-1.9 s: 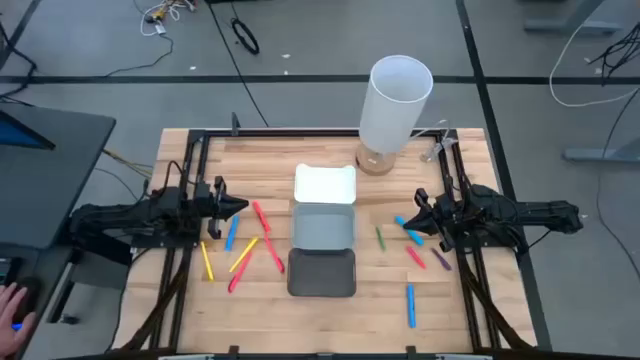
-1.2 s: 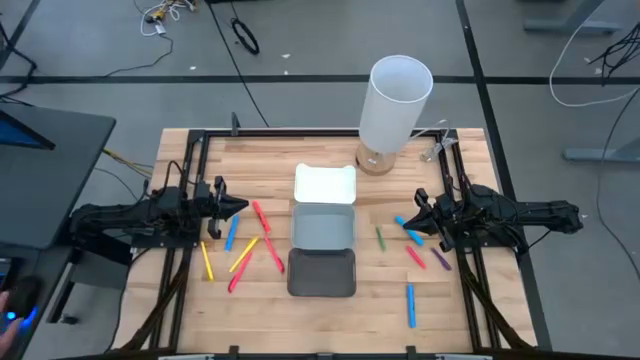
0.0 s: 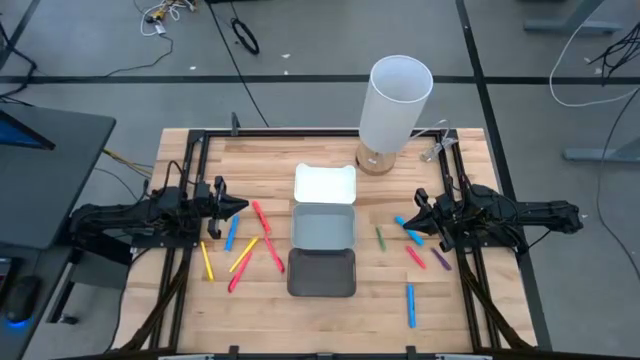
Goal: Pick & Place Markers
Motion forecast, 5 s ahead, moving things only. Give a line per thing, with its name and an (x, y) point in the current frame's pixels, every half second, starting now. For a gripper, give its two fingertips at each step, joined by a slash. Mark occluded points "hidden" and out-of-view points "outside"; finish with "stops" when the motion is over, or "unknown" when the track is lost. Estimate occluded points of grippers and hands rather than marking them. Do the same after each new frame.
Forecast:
robot's right gripper: (404, 227)/(404, 227) (404, 225)/(404, 225) (420, 220)/(416, 215) (430, 204)/(423, 193) (426, 178)/(423, 166) (411, 165)/(414, 157) (389, 185)/(392, 181) (391, 226)/(398, 221) (403, 228)/(411, 221) (409, 229)/(418, 222) (414, 229)/(423, 222)

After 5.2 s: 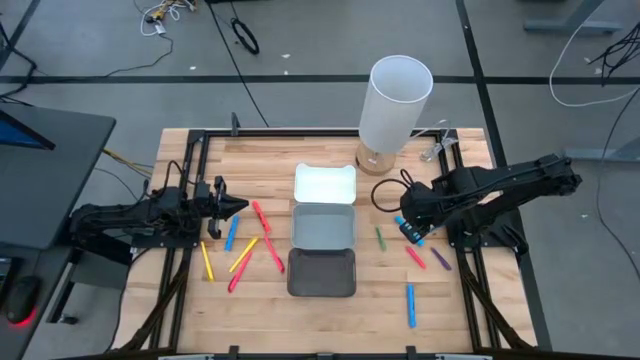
blue marker: (409, 230) (409, 230) (409, 230) (409, 230) (409, 230) hidden hidden hidden (406, 217) (409, 210) (407, 208)
robot's right gripper: (415, 228)/(424, 221) (415, 228)/(424, 221) (412, 232)/(421, 225) (412, 234)/(421, 227) (409, 237)/(417, 230) (411, 239)/(417, 234) (412, 238)/(414, 236) (411, 236)/(413, 234) (413, 227)/(415, 225) (422, 220)/(423, 218) (424, 216)/(425, 214)

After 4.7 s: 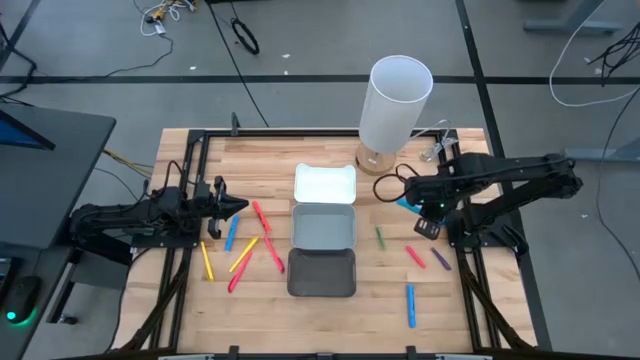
blue marker: (411, 207) (405, 209) (379, 208) (353, 208) (332, 211) (318, 217) (316, 223) (317, 226) (319, 229) stops
robot's right gripper: (425, 218)/(427, 215) (419, 217)/(420, 214) (396, 214)/(396, 211) (365, 214)/(366, 211) (345, 216)/(345, 213) (331, 221)/(332, 218) (328, 225)/(328, 222) (330, 231)/(330, 228) (330, 234)/(330, 231) (331, 237)/(331, 231) (333, 240)/(333, 227)

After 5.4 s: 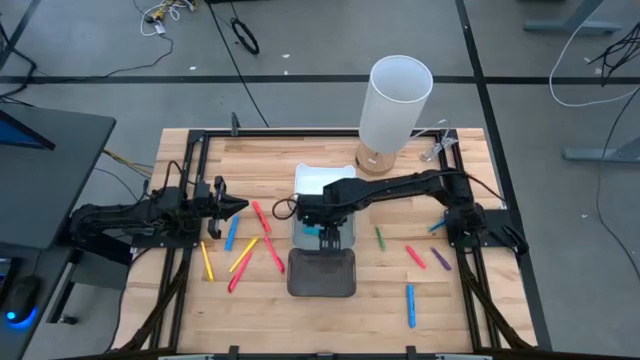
robot's right gripper: (326, 234)/(327, 219) (330, 235)/(334, 221) (359, 245)/(361, 230) (384, 254)/(384, 238) (406, 269)/(403, 253) (422, 281)/(412, 266) (431, 285)/(417, 275) (428, 290)/(413, 284) (426, 297)/(410, 292) (418, 300)/(403, 296) (419, 297)/(406, 293)

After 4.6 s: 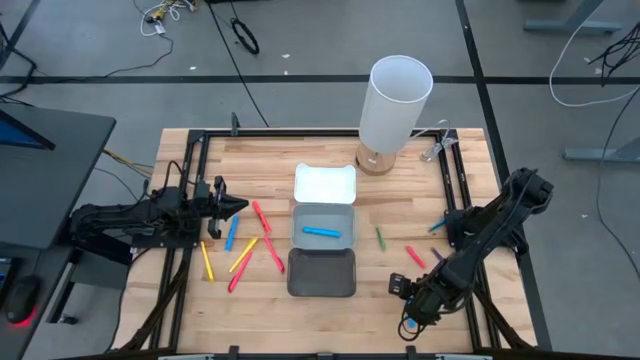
robot's right gripper: (418, 300)/(404, 296) (418, 298)/(405, 294) (416, 299)/(404, 296) (413, 300)/(405, 297) (413, 304)/(409, 302) (410, 306)/(407, 305) (409, 306)/(407, 305) (411, 311)/(408, 309) (413, 312)/(405, 306) (408, 309)/(406, 308) (411, 300)/(409, 297)

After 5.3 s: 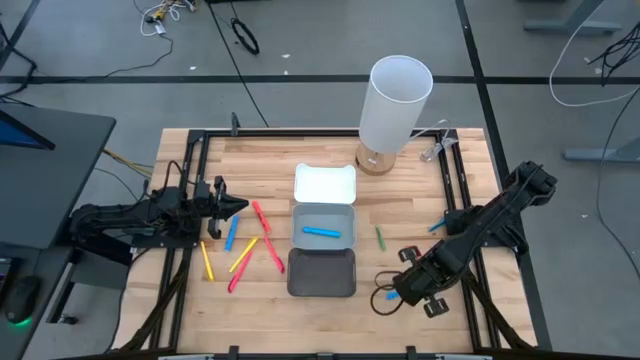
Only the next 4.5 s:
blue marker: (404, 290) (400, 280) (381, 254) (362, 233) (336, 220) (330, 219) (328, 220) (326, 221) (325, 224) (324, 227)
robot's right gripper: (414, 290)/(413, 288) (411, 282)/(411, 279) (393, 259)/(393, 255) (374, 238)/(374, 235) (346, 225)/(347, 222) (335, 218)/(335, 216) (328, 219)/(328, 216) (332, 224)/(332, 222) (329, 229)/(329, 226) (330, 231)/(330, 226)

